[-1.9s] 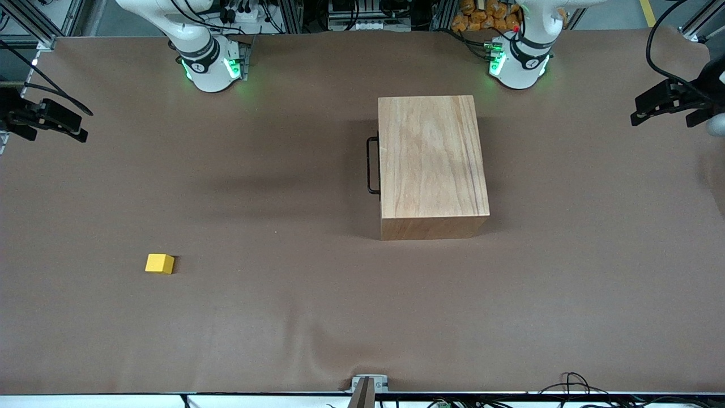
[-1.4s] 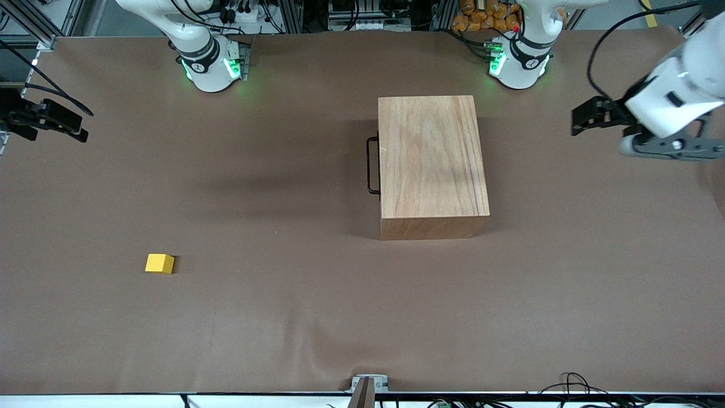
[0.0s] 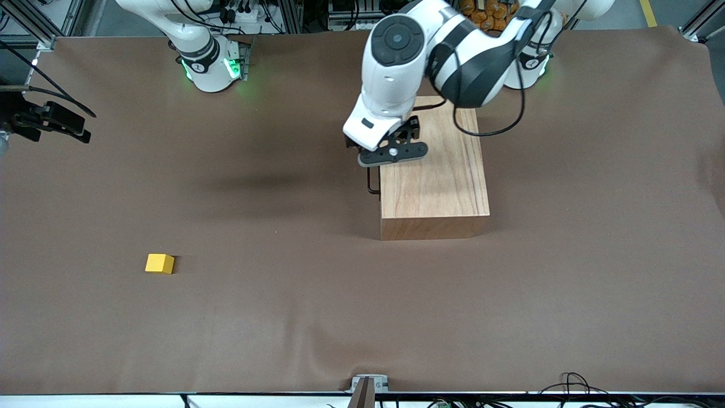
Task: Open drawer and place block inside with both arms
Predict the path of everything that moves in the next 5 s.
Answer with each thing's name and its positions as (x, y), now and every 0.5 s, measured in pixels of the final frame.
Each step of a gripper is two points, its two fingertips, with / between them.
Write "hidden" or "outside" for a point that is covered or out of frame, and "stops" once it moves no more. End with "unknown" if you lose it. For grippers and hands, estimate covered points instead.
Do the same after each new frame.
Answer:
wooden drawer with black handle: (424, 168) (424, 168) (424, 168) (424, 168) (424, 168) (424, 168) (422, 168) (413, 168) (402, 168) (394, 168) (386, 168)
robot's left gripper: (360, 149)/(398, 143) (341, 168)/(376, 162) (333, 164)/(366, 157) (336, 167)/(368, 161) (339, 168)/(370, 162) (340, 169)/(370, 163) (336, 171)/(366, 166) (326, 170)/(357, 166) (315, 170)/(346, 168) (306, 168)/(337, 167) (297, 166)/(328, 166)
robot's right gripper: (41, 137)/(88, 139) (46, 142)/(92, 142) (47, 143)/(93, 144) (54, 144)/(99, 144) (51, 142)/(97, 142) (52, 139)/(97, 139) (51, 143)/(97, 143) (40, 142)/(85, 144) (57, 125)/(100, 126) (83, 127)/(123, 128) (88, 161)/(125, 164)

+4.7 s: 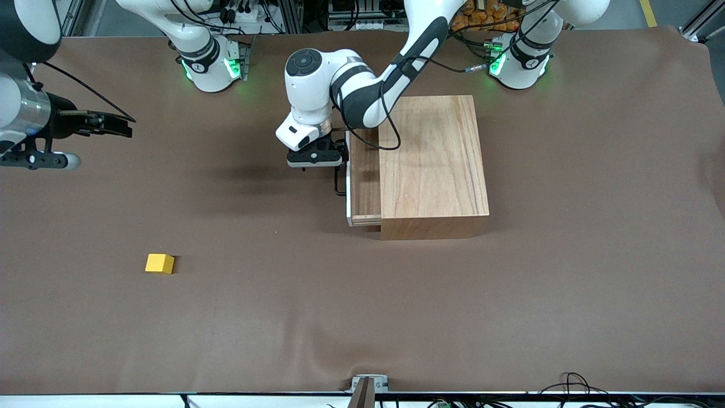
yellow block: (160, 264) (160, 264) (160, 264) (160, 264) (160, 264) (160, 264) (160, 265) (156, 258) (156, 231) (221, 210) (288, 189)
wooden drawer with black handle: (392, 168) (384, 168) (379, 168) stops
robot's left gripper: (304, 168)/(335, 167) (296, 167)/(327, 168) (286, 164)/(318, 166) (279, 159)/(311, 162) (270, 149)/(306, 151) (301, 152)/(341, 153) (378, 167)/(421, 168) (457, 168)/(504, 171) (527, 147)/(579, 152) (577, 130)/(631, 134) (594, 130)/(641, 132)
robot's right gripper: (91, 132)/(130, 133) (86, 180)/(123, 183) (102, 230)/(134, 233) (117, 242)/(148, 244) (135, 259)/(165, 261) (142, 263)/(170, 265) (152, 263)/(168, 265) (139, 266)/(157, 268) (145, 232)/(167, 231) (235, 199)/(258, 198) (306, 173)/(328, 170)

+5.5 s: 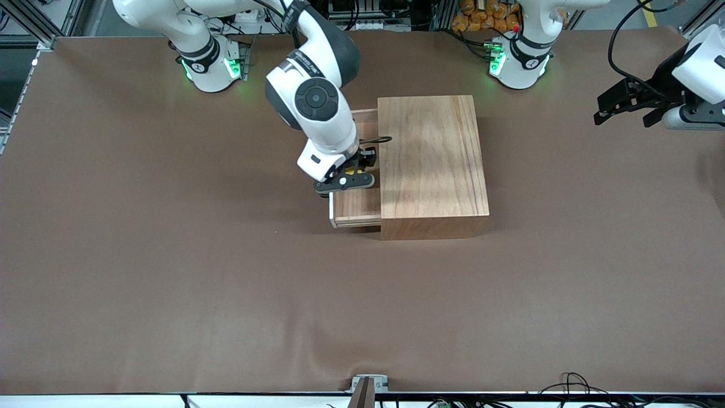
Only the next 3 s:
robot's left gripper: (597, 121)/(643, 122) (612, 123)/(660, 124) (620, 139)/(669, 140) (630, 149)/(679, 149) (632, 148)/(681, 149) stops
robot's right gripper: (342, 171)/(362, 168) (349, 168)/(368, 165) (344, 169)/(370, 166) (338, 170)/(372, 166) (297, 172)/(334, 172) (231, 198)/(268, 201) (153, 209)/(191, 213)

